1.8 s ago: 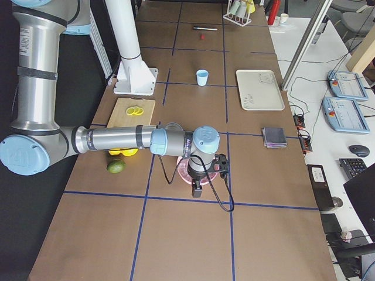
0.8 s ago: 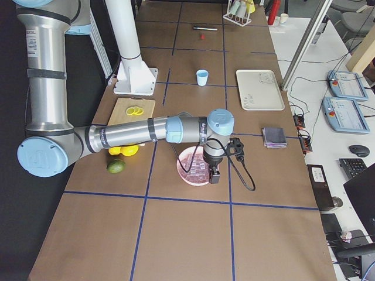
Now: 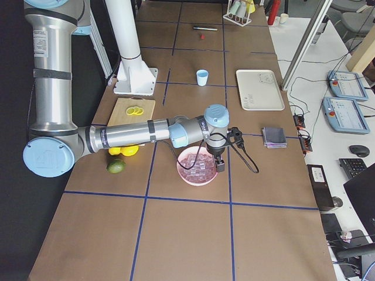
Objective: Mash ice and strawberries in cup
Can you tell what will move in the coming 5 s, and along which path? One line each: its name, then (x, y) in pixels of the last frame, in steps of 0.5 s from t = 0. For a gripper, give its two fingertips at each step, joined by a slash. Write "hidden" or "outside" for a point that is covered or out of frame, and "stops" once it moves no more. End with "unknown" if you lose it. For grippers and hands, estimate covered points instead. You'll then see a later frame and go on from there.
clear ice cube: (204, 169) (204, 169) (204, 169) (204, 169) (204, 169) (211, 153) (216, 134) (213, 106) (209, 79) hidden hidden
robot's right gripper: (212, 153)/(218, 170) (207, 152)/(211, 167) (204, 156)/(207, 169) (201, 161)/(205, 172) (201, 164)/(204, 171) (203, 161)/(204, 165) (217, 126)/(219, 130) (217, 91)/(218, 94) (210, 71)/(210, 74) (204, 69)/(204, 71) (201, 72)/(201, 74)

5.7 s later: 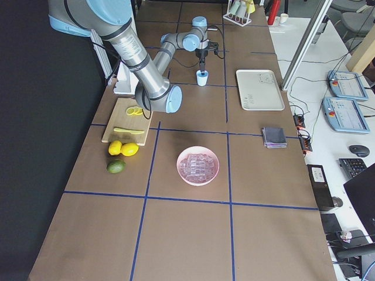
robot's right gripper: (203, 67)/(203, 75) (211, 77)/(212, 86) (210, 102)/(214, 113) (203, 126)/(208, 140) (195, 140)/(201, 154) (193, 148)/(198, 160) (191, 152)/(195, 164) (191, 155)/(194, 166) (191, 157)/(195, 168) stops

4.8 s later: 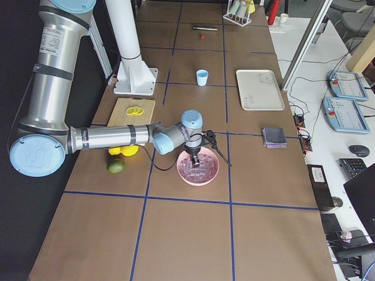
clear ice cube: (196, 167) (198, 157) (200, 147) (207, 121) (212, 91) (207, 79) (203, 67) hidden hidden hidden hidden
robot's right gripper: (192, 157)/(195, 167) (192, 161)/(194, 167) (194, 155)/(195, 159) (207, 118)/(208, 121) (212, 82)/(212, 85) (206, 66)/(206, 68) (203, 64)/(203, 66) (202, 69)/(202, 71) (203, 67)/(202, 73) (203, 66)/(202, 74) (207, 74)/(207, 83)

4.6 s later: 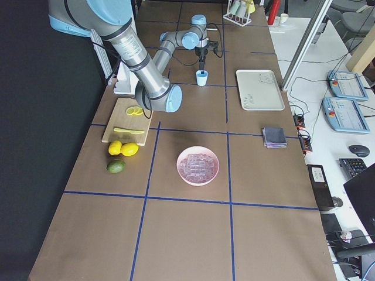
robot's right gripper: (204, 66)/(203, 74) (207, 76)/(208, 85) (206, 97)/(210, 108) (200, 126)/(205, 139) (191, 151)/(195, 163) (189, 161)/(191, 171) (188, 157)/(188, 166) (186, 155)/(186, 163) (185, 159)/(185, 167) (184, 160)/(184, 168) (183, 162)/(183, 170)

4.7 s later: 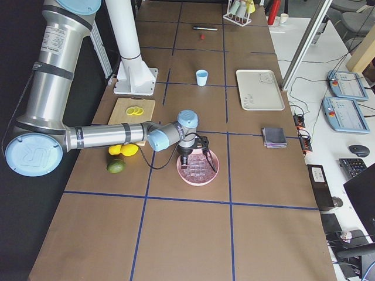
clear ice cube: (185, 167) (185, 167) (185, 167) (185, 166) (186, 163) (190, 156) (202, 138) (209, 103) (213, 74) (208, 63) (205, 67)
robot's right gripper: (183, 161)/(183, 168) (183, 163)/(183, 170) (183, 164)/(183, 169) (184, 162)/(184, 167) (184, 159)/(185, 164) (188, 155)/(188, 160) (204, 136)/(205, 140) (217, 94)/(218, 98) (213, 70)/(214, 73) (208, 60)/(208, 63) (205, 66)/(204, 68)

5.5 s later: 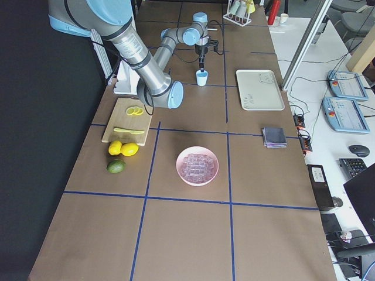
robot's left gripper: outside outside outside outside outside outside outside/(214, 4) (213, 12)/(212, 17) (208, 26)/(206, 31) (204, 30)/(203, 35) (203, 32)/(201, 38)
robot's right gripper: (203, 69)/(202, 72) (203, 65)/(203, 73) (217, 65)/(217, 74) (237, 84)/(240, 94) (235, 114)/(243, 128) (221, 148)/(228, 165) (196, 177)/(199, 198) stops

